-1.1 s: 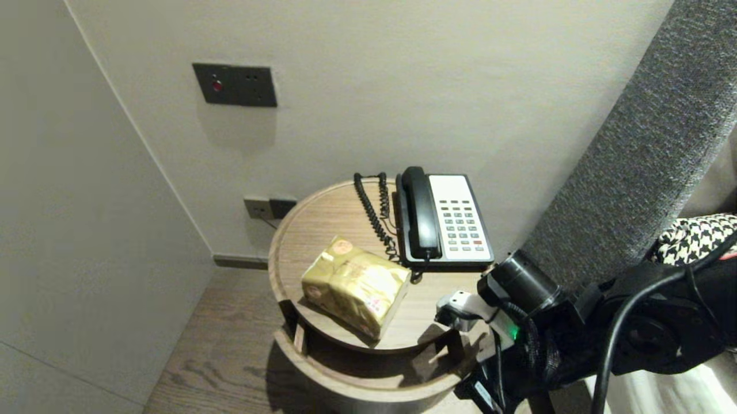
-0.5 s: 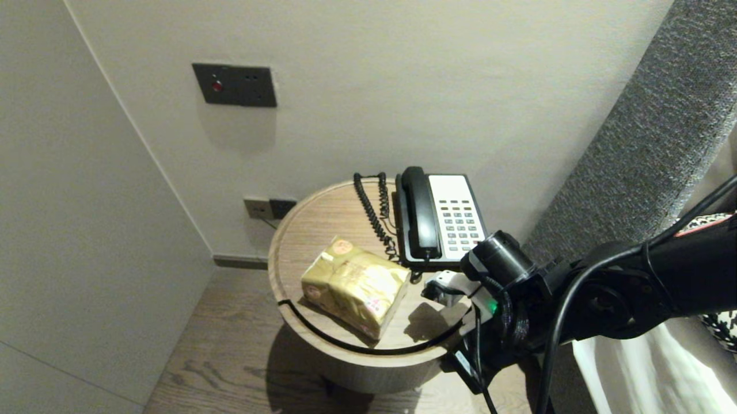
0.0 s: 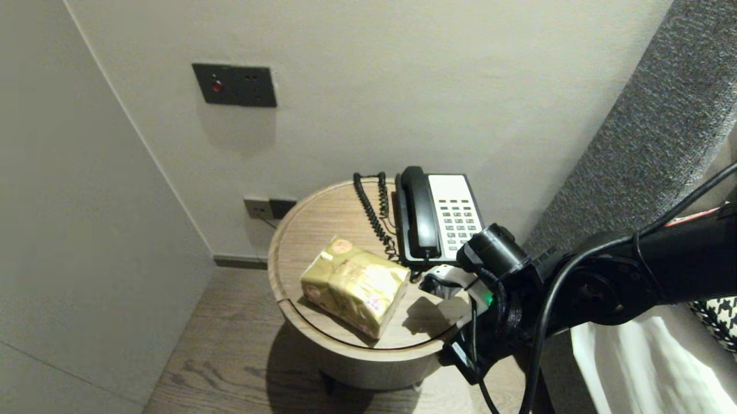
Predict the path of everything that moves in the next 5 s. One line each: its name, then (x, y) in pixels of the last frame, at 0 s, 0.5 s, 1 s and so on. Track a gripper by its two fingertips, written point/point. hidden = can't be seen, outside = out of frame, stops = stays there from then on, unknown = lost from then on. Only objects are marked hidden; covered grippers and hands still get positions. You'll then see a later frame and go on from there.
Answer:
robot's right gripper: (438, 351)/(439, 350) (445, 365)/(446, 364) (484, 410)/(485, 408) (540, 406)/(541, 405) (582, 357)/(583, 357) (618, 285)/(620, 284) (662, 220)/(665, 220) outside outside outside outside

